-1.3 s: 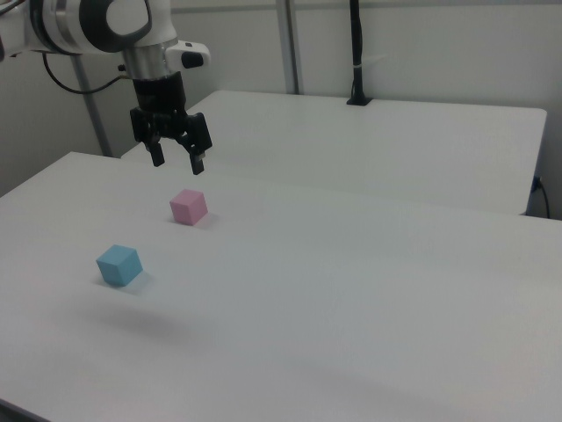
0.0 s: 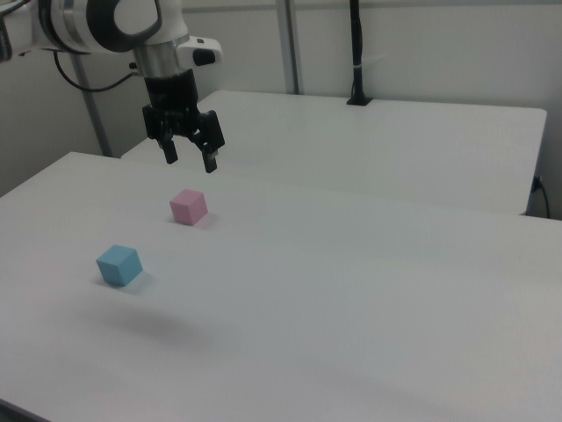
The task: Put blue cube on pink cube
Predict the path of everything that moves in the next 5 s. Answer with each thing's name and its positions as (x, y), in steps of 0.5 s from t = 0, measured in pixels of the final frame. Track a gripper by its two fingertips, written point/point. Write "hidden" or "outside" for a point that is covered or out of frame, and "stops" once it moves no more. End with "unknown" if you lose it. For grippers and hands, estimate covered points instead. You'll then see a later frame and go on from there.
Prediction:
blue cube: (119, 266) (119, 266) (119, 266) (119, 266) (119, 266) (119, 266) (119, 266) (119, 266) (119, 266) (119, 263) (113, 242)
gripper: (211, 171)/(175, 163) (211, 171)/(175, 163) (212, 169)/(176, 161) (224, 161)/(189, 154) (213, 167)/(177, 159) (144, 180)/(106, 176) (119, 217)/(83, 212) (127, 245)/(91, 243) (129, 253)/(94, 250) (132, 265)/(102, 263) (127, 268)/(104, 266)

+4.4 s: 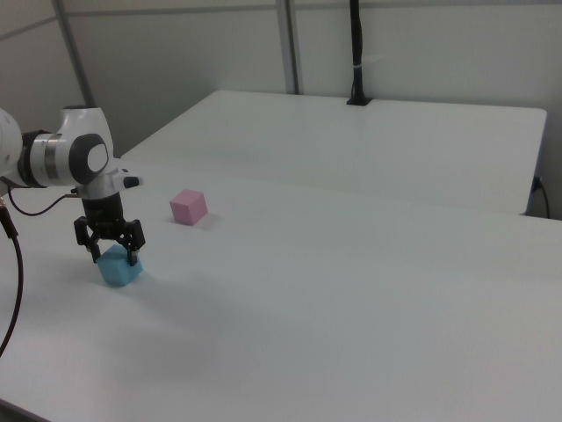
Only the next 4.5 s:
blue cube: (119, 266) (114, 244) (108, 223) (104, 202) (139, 191) (173, 181) (180, 183) (184, 187) stops
gripper: (133, 264)/(100, 261) (127, 268)/(104, 266) (115, 235)/(90, 234) (116, 205)/(91, 204) (154, 186)/(131, 183) (188, 185)/(166, 181) (190, 184)/(168, 179) (190, 183)/(163, 177) (173, 153)/(143, 148) (180, 170)/(151, 164)

